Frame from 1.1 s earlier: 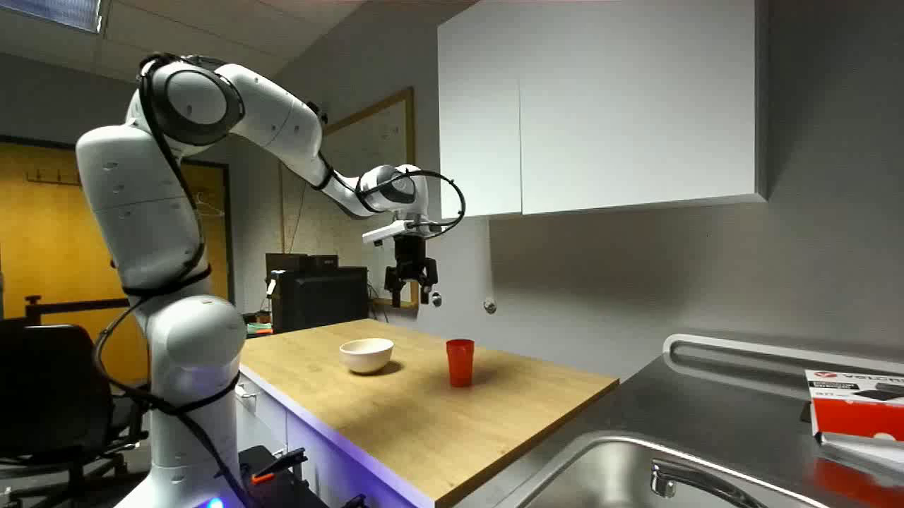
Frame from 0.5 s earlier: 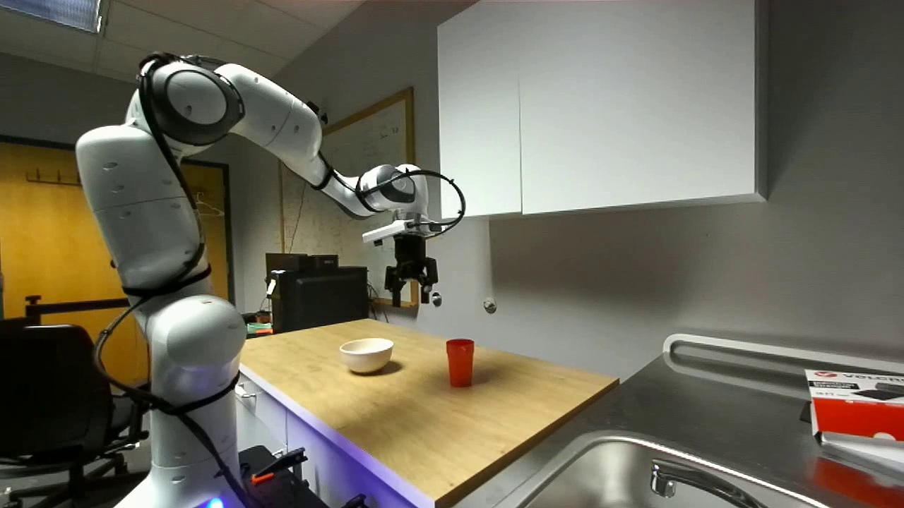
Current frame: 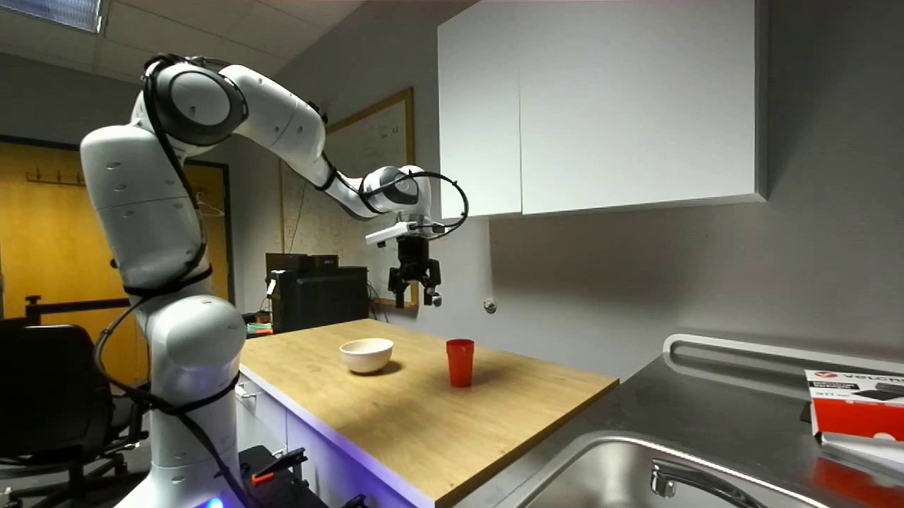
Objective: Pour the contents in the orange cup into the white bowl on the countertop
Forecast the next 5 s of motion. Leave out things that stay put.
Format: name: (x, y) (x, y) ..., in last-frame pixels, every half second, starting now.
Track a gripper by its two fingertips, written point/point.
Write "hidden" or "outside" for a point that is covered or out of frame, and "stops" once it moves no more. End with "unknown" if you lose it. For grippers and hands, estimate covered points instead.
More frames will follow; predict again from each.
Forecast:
orange-red plastic cup: (460, 361) (460, 361) (460, 361) (460, 361) (465, 362) (468, 357) (464, 346) (446, 329) (427, 325) (412, 325) (396, 317)
gripper: (428, 304)/(402, 308) (458, 309)/(433, 312) (485, 320)/(459, 319) (494, 343)/(467, 338) (494, 360)/(475, 356) (487, 360)/(484, 359) (480, 347)/(478, 347) (456, 319)/(455, 319) (431, 311)/(429, 312) (419, 316)/(417, 318) (395, 304)/(395, 305)

